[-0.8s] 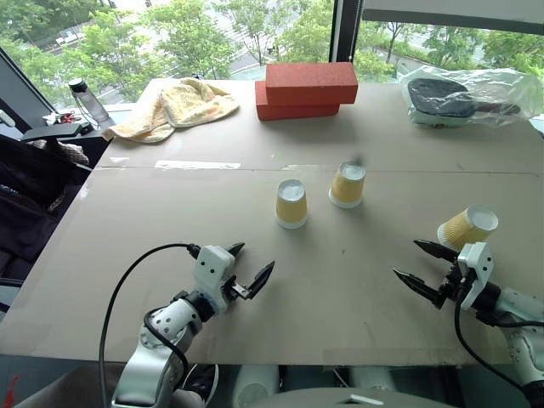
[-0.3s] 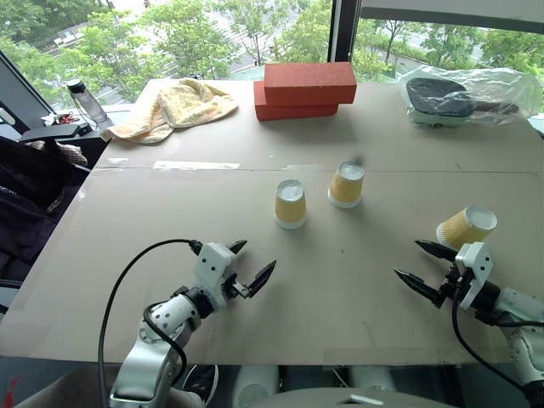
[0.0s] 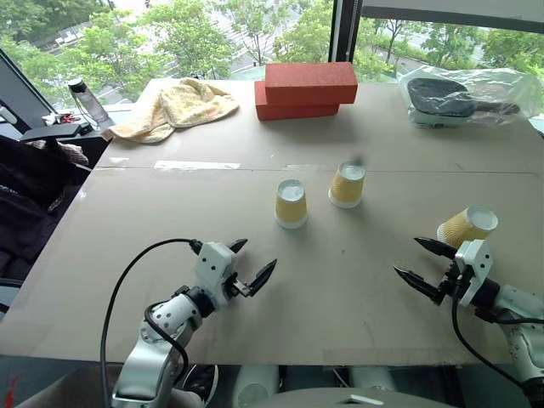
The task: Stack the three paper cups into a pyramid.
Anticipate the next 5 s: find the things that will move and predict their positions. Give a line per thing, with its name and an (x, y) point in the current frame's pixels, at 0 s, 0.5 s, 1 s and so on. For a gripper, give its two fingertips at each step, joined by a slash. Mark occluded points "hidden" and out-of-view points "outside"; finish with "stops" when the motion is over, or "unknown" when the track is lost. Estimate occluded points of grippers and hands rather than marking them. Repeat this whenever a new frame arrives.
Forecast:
yellow paper cup: (291, 204) (291, 204) (291, 204) (297, 225) (304, 247) (305, 256) stops
yellow paper cup: (346, 184) (346, 184) (346, 184) (346, 184) (346, 184) (344, 184) (341, 183) (340, 183) (357, 211) (350, 243) (345, 256)
left gripper: (248, 239)/(277, 258) (261, 186)/(291, 209) (289, 184)/(311, 210) (297, 205)/(316, 238) (306, 226)/(320, 266) (291, 217)/(308, 258) (258, 188)/(281, 224) (251, 181)/(272, 217) (263, 195)/(278, 237) (273, 209)/(279, 255) (284, 205)/(289, 251)
right gripper: (413, 238)/(393, 266) (397, 223)/(382, 259) (389, 223)/(374, 260) (392, 225)/(376, 262) (396, 227)/(379, 264) (384, 199)/(362, 228) (363, 167)/(338, 188) (351, 161)/(328, 175) (368, 188)/(345, 206) (360, 220)/(337, 243) (394, 226)/(367, 253)

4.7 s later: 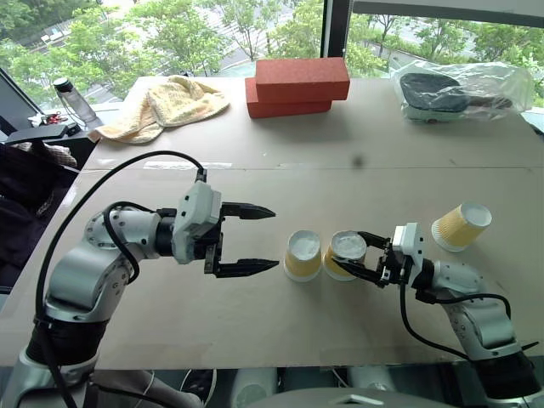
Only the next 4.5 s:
yellow paper cup: (464, 228) (464, 228) (464, 228) (469, 225) (473, 222) (470, 224) (468, 224) (373, 206) (341, 225) (333, 229)
left gripper: (276, 214)/(280, 262) (289, 198)/(295, 244) (301, 183)/(310, 226) (307, 187)/(316, 231) (305, 191)/(314, 235) (304, 191)/(314, 236) (304, 190)/(314, 234) (282, 212)/(286, 259) (280, 220)/(285, 267) (278, 222)/(285, 268)
right gripper: (354, 232)/(332, 258) (421, 223)/(390, 249) (489, 213)/(449, 241) (496, 204)/(453, 216) (506, 198)/(461, 208) (505, 200)/(463, 207) (493, 204)/(462, 207) (387, 173)/(366, 199) (344, 189)/(332, 224) (334, 194)/(323, 229)

